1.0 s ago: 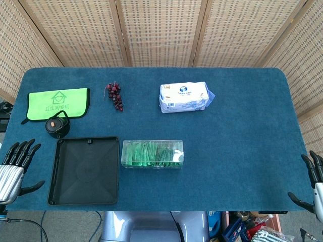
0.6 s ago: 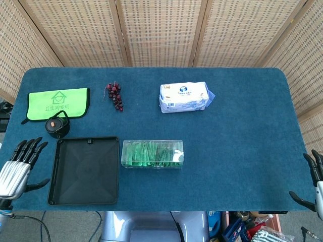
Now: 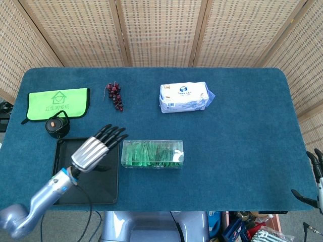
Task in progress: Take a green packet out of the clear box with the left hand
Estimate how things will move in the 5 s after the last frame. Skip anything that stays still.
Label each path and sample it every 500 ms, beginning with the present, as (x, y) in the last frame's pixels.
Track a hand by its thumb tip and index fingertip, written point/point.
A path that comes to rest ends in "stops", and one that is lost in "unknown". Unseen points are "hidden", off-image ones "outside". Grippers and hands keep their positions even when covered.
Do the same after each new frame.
clear plastic box lid: (152, 151) (152, 151) (152, 151) (152, 149) (152, 137) (153, 130) stops
left robot hand: (110, 168)/(128, 135) (141, 167)/(161, 139) (145, 162)/(159, 144) (145, 155)/(155, 144) (140, 137)/(148, 126) (132, 130)/(138, 118) (129, 129)/(136, 113) (132, 124)/(140, 102) (142, 148)/(151, 138) (147, 150)/(156, 143) (148, 150)/(156, 144)
right robot hand: (292, 190)/(307, 152) (299, 190)/(316, 152) (299, 189)/(316, 151) (297, 190)/(313, 152) (296, 190)/(311, 152) stops

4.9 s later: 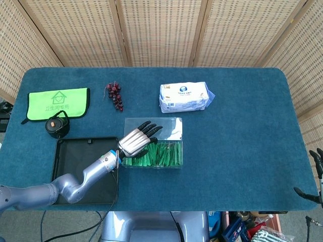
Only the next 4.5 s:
green packet: (152, 154) (152, 154) (152, 154) (153, 154) (153, 153) (153, 152) (152, 148) (150, 136) (128, 130) (83, 146)
left robot hand: (148, 150)/(156, 143) (148, 151)/(155, 145) (148, 152)/(154, 148) (150, 153)/(154, 149) (152, 151)/(154, 149) (151, 147)/(153, 146) (149, 144)/(150, 143) (143, 135)/(145, 133) (120, 130)/(122, 127) (76, 145)/(78, 142)
right robot hand: (294, 188)/(310, 151) (295, 188)/(310, 151) (295, 188)/(310, 151) (295, 188)/(310, 151) (295, 188)/(311, 151) (295, 188)/(311, 151) (295, 189)/(310, 151) (294, 189)/(310, 152) (291, 191)/(305, 153) (288, 192)/(301, 154)

